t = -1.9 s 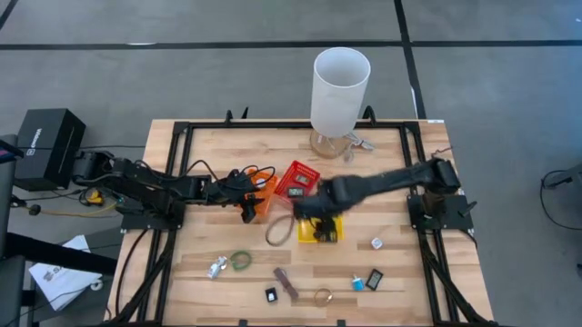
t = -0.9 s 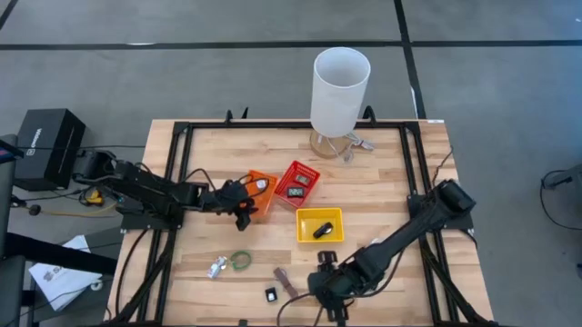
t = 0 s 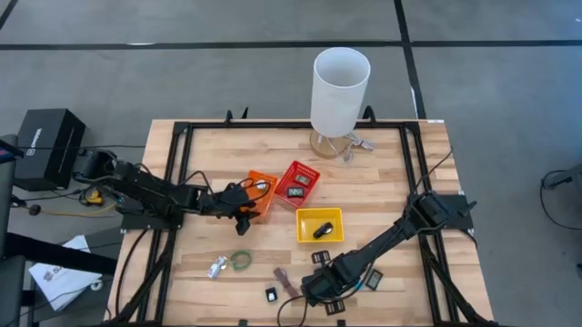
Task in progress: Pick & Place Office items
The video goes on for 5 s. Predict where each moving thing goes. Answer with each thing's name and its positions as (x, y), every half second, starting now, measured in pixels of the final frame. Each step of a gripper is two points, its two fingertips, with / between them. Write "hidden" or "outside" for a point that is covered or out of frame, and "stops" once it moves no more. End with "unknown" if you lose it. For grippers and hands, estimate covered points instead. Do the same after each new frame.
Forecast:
robot's left gripper: (256, 205)/(260, 213) (257, 206)/(260, 214) (258, 210)/(260, 219) (258, 215)/(261, 224) (261, 219)/(263, 228) (263, 218)/(265, 227) (264, 218)/(265, 227) (264, 229)/(264, 239) (263, 258)/(257, 271) (283, 277)/(278, 290) (278, 290)/(271, 304)
robot's right gripper: (321, 289)/(320, 284) (321, 285)/(321, 285) (329, 270)/(329, 270) (334, 223)/(334, 223) (315, 208)/(315, 208) (310, 210)/(310, 207) (314, 223)/(314, 216) (336, 246)/(335, 239) (338, 251)/(337, 244) (334, 240)/(333, 234) (334, 240)/(333, 234)

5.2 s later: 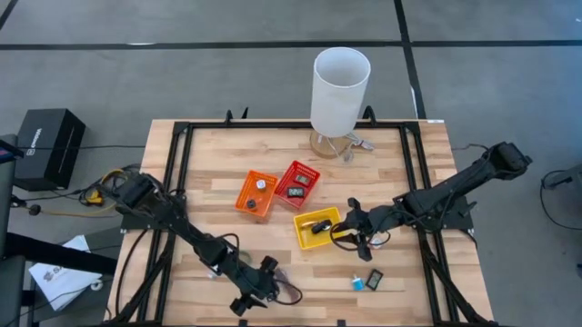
robot's left gripper: (277, 293)/(267, 307) (277, 290)/(267, 303) (276, 291)/(270, 299) (279, 241)/(276, 250) (258, 188)/(259, 196) (256, 192)/(257, 201) (259, 187)/(260, 196) (266, 197)/(266, 207) (268, 208)/(267, 219) (271, 197)/(270, 207) (271, 190)/(271, 201)
robot's right gripper: (333, 240)/(332, 233) (333, 240)/(332, 233) (333, 240)/(332, 233) (333, 240)/(332, 233) (334, 240)/(332, 233) (331, 233)/(330, 227) (325, 226)/(324, 220) (308, 223)/(308, 215) (297, 234)/(296, 221) (299, 241)/(297, 228) (360, 268)/(353, 256)

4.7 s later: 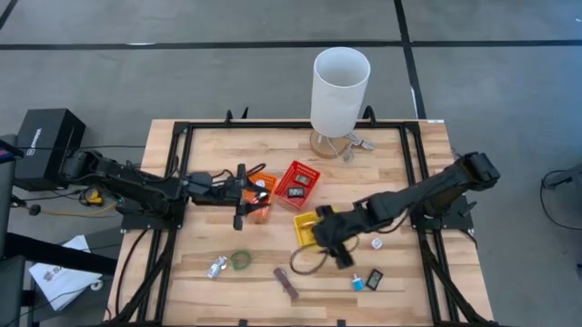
robot's left gripper: (271, 192)/(271, 203) (271, 189)/(270, 201) (271, 189)/(270, 201) (271, 189)/(270, 201) (271, 189)/(270, 201) (271, 189)/(270, 200) (271, 189)/(270, 200) (271, 189)/(270, 200) (271, 190)/(270, 201) (266, 200)/(264, 212) (256, 211)/(253, 223)
robot's right gripper: (317, 254)/(313, 242) (379, 278)/(370, 267) (382, 287)/(372, 277) (379, 289)/(370, 278) (376, 291)/(368, 280) (375, 289)/(366, 279) (370, 287)/(365, 278) (365, 279)/(361, 270) (329, 227)/(324, 219) (302, 176)/(300, 167) (287, 178)/(288, 169)

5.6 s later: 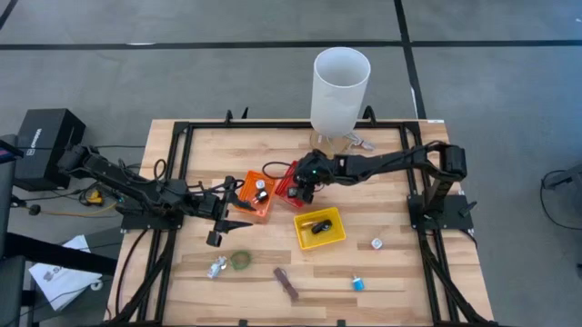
yellow plastic tray: (319, 228) (319, 228) (319, 228) (319, 228) (319, 228) (319, 228) (320, 230) (322, 238) (321, 251) stops
black wristwatch: (322, 226) (322, 226) (322, 226) hidden (322, 226) (322, 226) (322, 228) (325, 240) (321, 258) hidden hidden
robot's right gripper: (294, 182)/(297, 173) (295, 184)/(298, 173) (286, 195)/(289, 182) (285, 247)/(287, 232) (281, 276)/(284, 262) (277, 283)/(282, 268) (278, 284)/(284, 271) (280, 282)/(284, 269) (284, 271)/(284, 270) (300, 248)/(300, 248) (321, 239)/(321, 239)

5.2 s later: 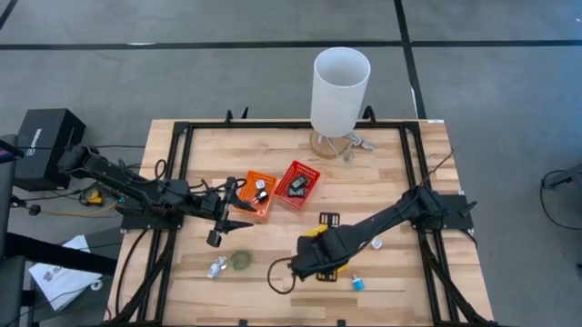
robot's right gripper: (324, 243)/(324, 243) (330, 249)/(330, 249) (318, 249)/(318, 248) (319, 248)/(319, 243) (320, 255)/(321, 244) (328, 250)/(331, 238) (347, 248)/(351, 235) (376, 242)/(385, 233) (370, 247)/(379, 239) (370, 248)/(379, 239) (377, 248)/(385, 238)

